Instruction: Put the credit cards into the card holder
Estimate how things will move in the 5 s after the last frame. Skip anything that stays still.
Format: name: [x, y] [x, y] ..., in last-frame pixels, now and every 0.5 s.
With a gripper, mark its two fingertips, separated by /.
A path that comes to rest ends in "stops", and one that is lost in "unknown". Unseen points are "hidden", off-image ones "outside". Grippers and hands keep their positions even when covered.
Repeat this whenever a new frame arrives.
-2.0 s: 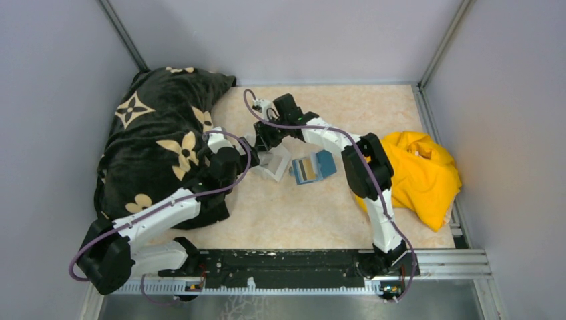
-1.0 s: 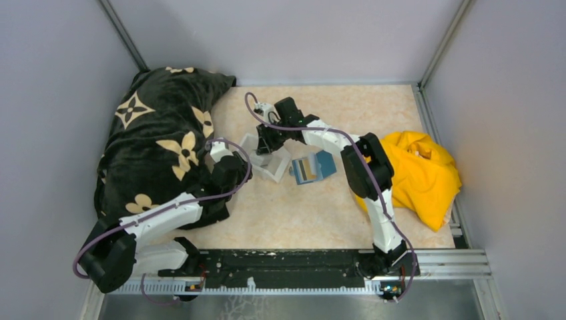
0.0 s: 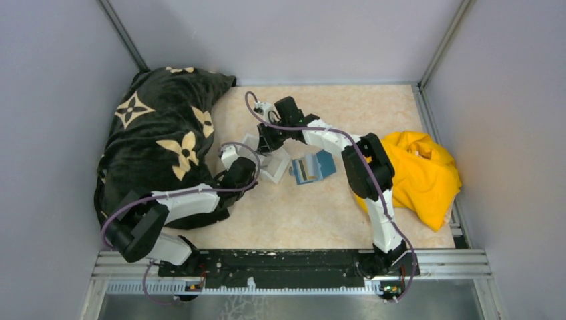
black credit card: hidden hidden hidden hidden hidden [267, 150] [270, 151] [272, 152] [275, 160] [278, 173] [279, 179]
robot's left gripper: [252, 177]/[252, 177] [252, 173]/[252, 173] [252, 173]/[252, 173] [251, 172]/[251, 172] [251, 170]/[251, 170] [247, 166]/[249, 165] [240, 164]/[256, 158] [244, 158]/[263, 156] [255, 158]/[273, 162] [265, 165]/[280, 175] [275, 175]/[283, 186]
robot's right gripper: [257, 153]/[258, 152] [256, 154]/[258, 153] [256, 154]/[257, 153] [254, 153]/[255, 152] [260, 147]/[260, 147] [265, 145]/[265, 145] [266, 142]/[266, 142] [272, 145]/[272, 145] [279, 151]/[279, 151] [283, 162]/[283, 162] [283, 170]/[283, 170]

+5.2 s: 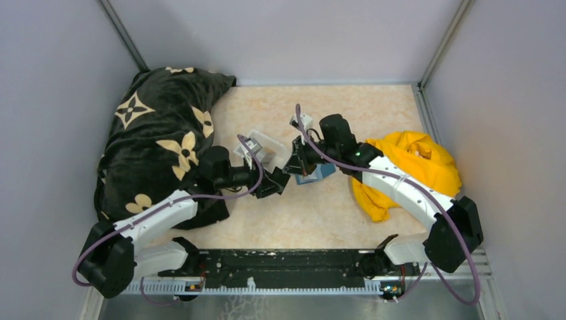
black credit card: [279, 179] [280, 180] [282, 176] [291, 170] [300, 164] [296, 167] [291, 168] [289, 169] [290, 170] stops
robot's left gripper: [277, 179]/[283, 188] [281, 184]/[281, 184] [278, 174]/[278, 174] [294, 174]/[294, 174] [302, 167]/[302, 167] [293, 169]/[293, 169] [289, 171]/[289, 171] [290, 170]/[290, 170] [291, 174]/[291, 174] stops
robot's right gripper: [283, 169]/[283, 169] [284, 167]/[285, 167] [297, 162]/[305, 158] [312, 162]/[320, 160] [319, 164]/[323, 163] stops

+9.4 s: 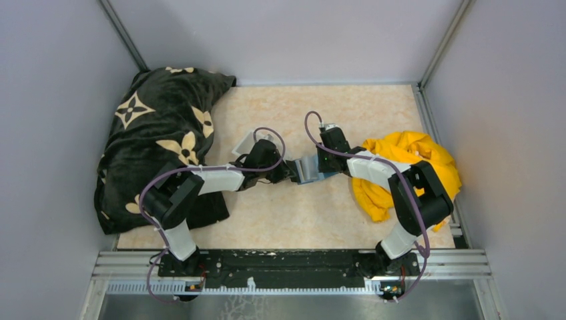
robot's right gripper: [320, 167]/[323, 167] [319, 167]/[323, 167] [319, 168]/[322, 168] [320, 168]/[323, 168] [319, 169]/[325, 168] [323, 153]/[332, 153] [332, 152]/[341, 152] [331, 157]/[338, 157] stops

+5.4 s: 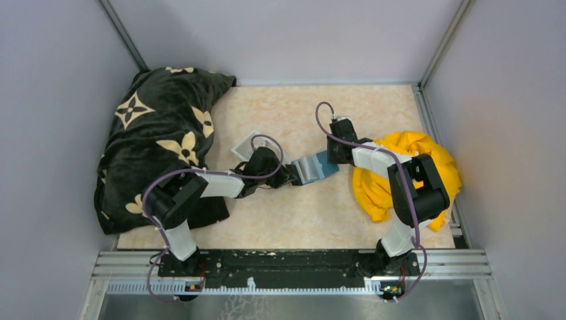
robot's left gripper: [295, 177]/[295, 177] [297, 177]/[297, 177] [298, 177]/[298, 177] [297, 177]/[297, 177] [298, 175]/[298, 175] [299, 175]/[299, 175] [301, 172]/[301, 172] [303, 170]/[303, 170] [306, 168]/[306, 168] [306, 169]/[306, 169] [298, 163]/[298, 163]

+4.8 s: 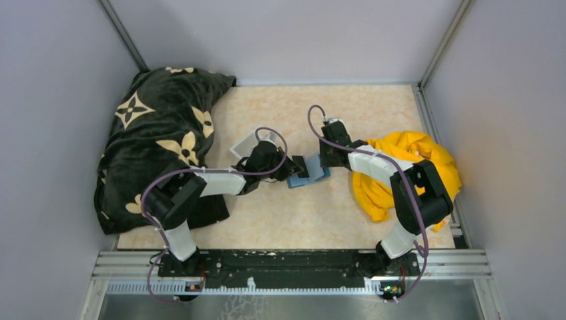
robot's left gripper: [303, 169]/[303, 169] [295, 159]/[295, 159] [297, 174]/[297, 174] [301, 174]/[301, 174] [303, 174]/[303, 174] stops

